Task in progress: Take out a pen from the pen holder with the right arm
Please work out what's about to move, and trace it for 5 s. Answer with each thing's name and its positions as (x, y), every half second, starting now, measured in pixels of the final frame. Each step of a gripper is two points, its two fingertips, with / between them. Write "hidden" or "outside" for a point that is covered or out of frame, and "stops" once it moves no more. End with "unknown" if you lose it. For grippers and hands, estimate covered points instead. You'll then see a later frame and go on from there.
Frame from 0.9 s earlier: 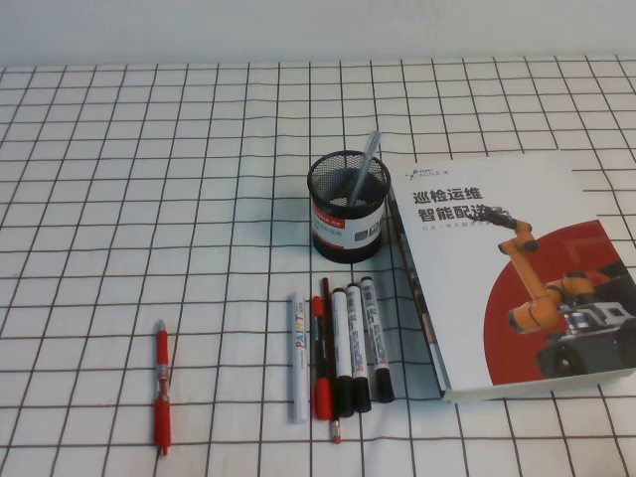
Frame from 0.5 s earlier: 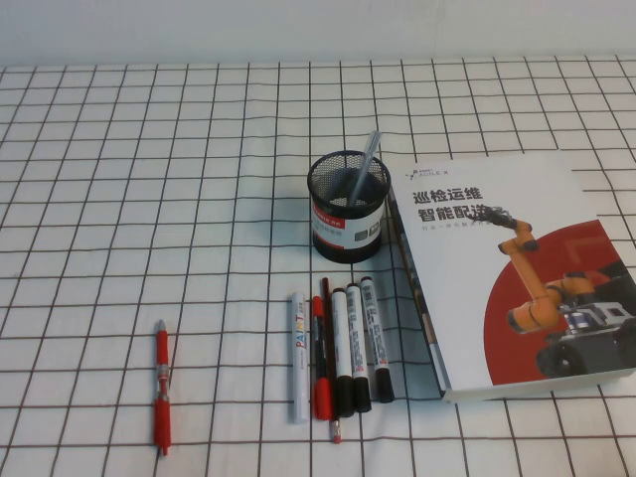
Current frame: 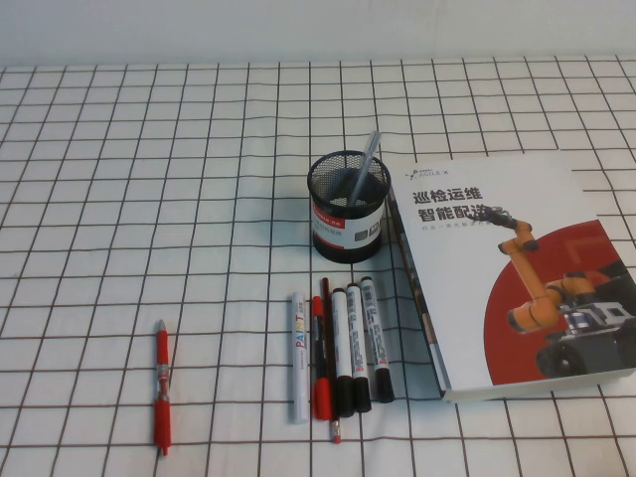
black robot gripper: outside outside outside outside outside outside (379, 142)/(421, 145) (356, 143)/(396, 147) (352, 134)/(390, 139) (356, 130)/(387, 135) (362, 128)/(385, 131)

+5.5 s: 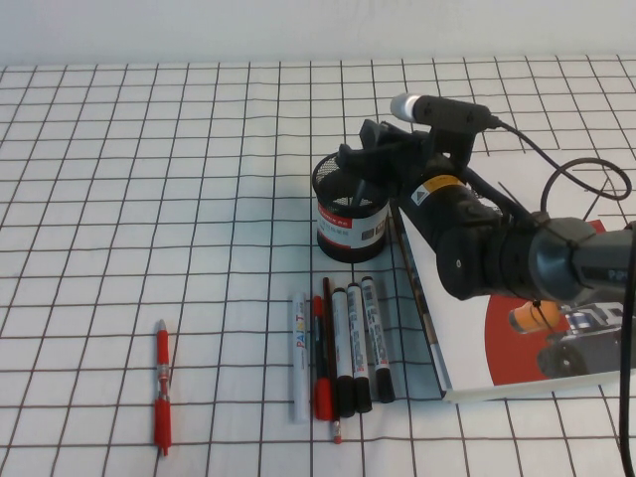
grey translucent pen: (362, 182) (375, 171) (373, 224) (332, 323) (279, 340) (254, 349) (230, 358) (220, 362) stops
black robot gripper: (369, 126)/(384, 128) (377, 107)/(390, 106) (368, 157)/(381, 154) (319, 261)/(330, 256) (280, 277)/(294, 272) (293, 270)/(315, 271) (306, 264)/(335, 270) (395, 306)/(425, 337) (487, 357)/(510, 406) outside outside

